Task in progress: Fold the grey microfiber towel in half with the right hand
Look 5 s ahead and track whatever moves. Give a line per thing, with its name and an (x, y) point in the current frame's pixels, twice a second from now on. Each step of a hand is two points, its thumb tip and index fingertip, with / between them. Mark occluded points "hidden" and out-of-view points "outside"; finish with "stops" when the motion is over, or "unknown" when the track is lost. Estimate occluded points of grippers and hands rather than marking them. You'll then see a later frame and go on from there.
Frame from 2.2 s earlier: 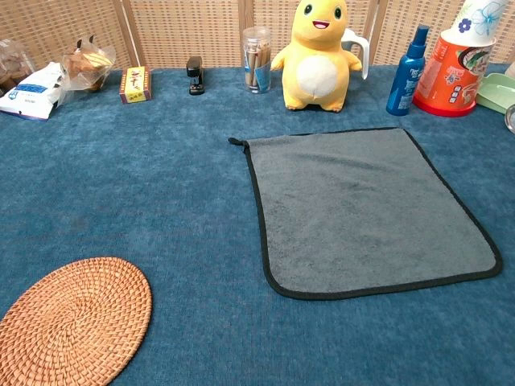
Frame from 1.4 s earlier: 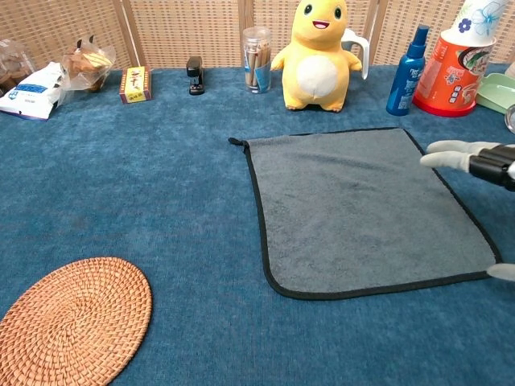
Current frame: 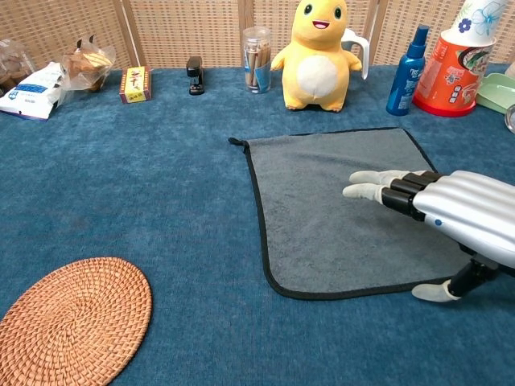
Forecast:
grey and blue microfiber towel: (365, 214) (365, 214) (365, 214) (365, 213) (364, 211) (363, 209) (362, 206) (359, 198) (353, 185) (345, 174) (340, 169)
right robot hand: (412, 292)/(343, 192) (406, 294)/(336, 196) (400, 286)/(332, 188) (393, 281)/(343, 214) (384, 271)/(359, 242) (380, 257)/(371, 249) (381, 251)/(376, 243) (372, 221)/(368, 213) (352, 176)/(349, 169) (335, 146)/(333, 138) (320, 137)/(318, 130)

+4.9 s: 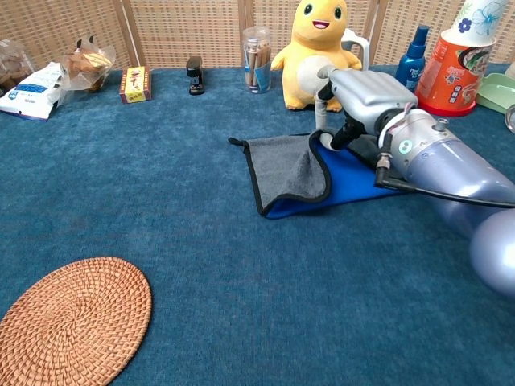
right robot hand: (322, 137)/(320, 130) (311, 136)/(309, 129) (303, 135)/(302, 128) (304, 134)/(301, 128) (304, 138)/(289, 61) (333, 138)/(315, 71) (364, 149)/(340, 89) (372, 161)/(343, 91) (376, 149)/(353, 78) (379, 127)/(366, 50) (380, 113)/(375, 31)

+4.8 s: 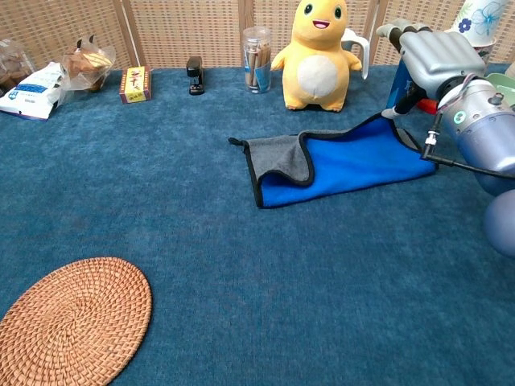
right robot hand: (382, 114)/(377, 33) (377, 110)/(372, 28) (369, 105)/(364, 21) (373, 121)/(363, 36) (372, 122)/(366, 39) (359, 121)/(359, 39) (357, 123)/(354, 40) (357, 135)/(342, 48) (353, 159)/(324, 71) (337, 183)/(301, 96) (318, 186)/(296, 98)

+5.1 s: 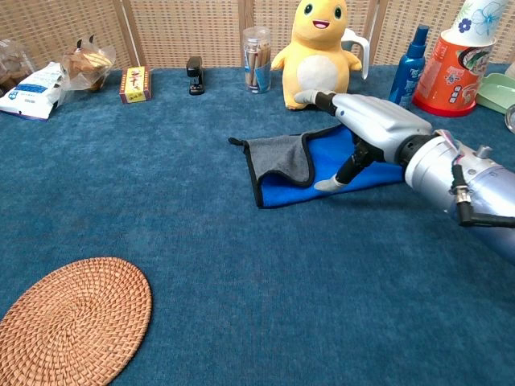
right robot hand: (315, 187)/(295, 98) (299, 183)/(283, 96) (295, 167)/(278, 79) (278, 166)/(261, 78) (294, 170)/(277, 83) (296, 181)/(276, 95) (286, 175)/(271, 90) (271, 163)/(259, 78) (257, 156)/(248, 72) (252, 152)/(244, 68) (271, 139)/(264, 47)

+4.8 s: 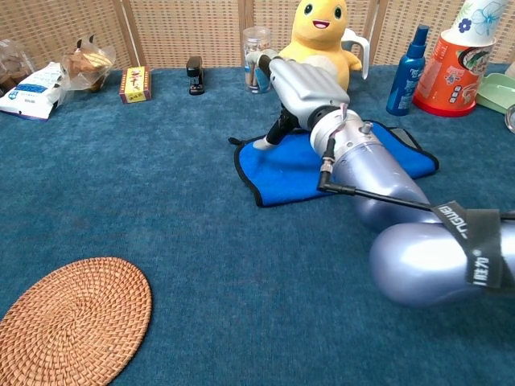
right robot hand: (253, 145)/(247, 59) (296, 129)/(291, 29) (411, 110)/(427, 5) outside outside outside (490, 152)/(486, 112) (426, 149)/(429, 119) (413, 150)/(411, 116) (413, 157)/(411, 125) (418, 165)/(421, 138)

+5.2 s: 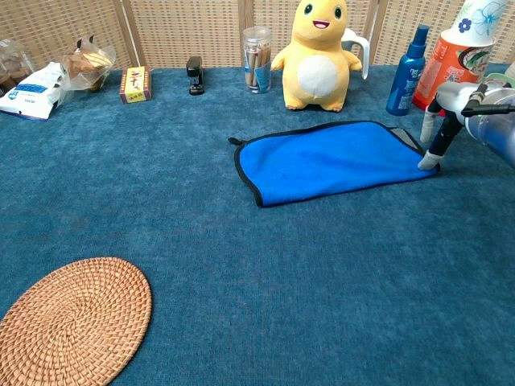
grey and blue microfiber towel: (332, 161) (332, 161) (332, 162) (332, 162) (332, 162) (332, 162) (332, 162) (332, 162) (338, 163) (343, 164) (353, 165)
right robot hand: (419, 167)/(424, 142) (419, 168)/(424, 145) (412, 167)/(417, 142) (384, 152)/(391, 115) (381, 147)/(395, 120) (393, 153)/(417, 134) (399, 160)/(426, 141) (398, 165)/(425, 144) (409, 174)/(423, 148) (415, 172)/(428, 146) (428, 166)/(442, 142)

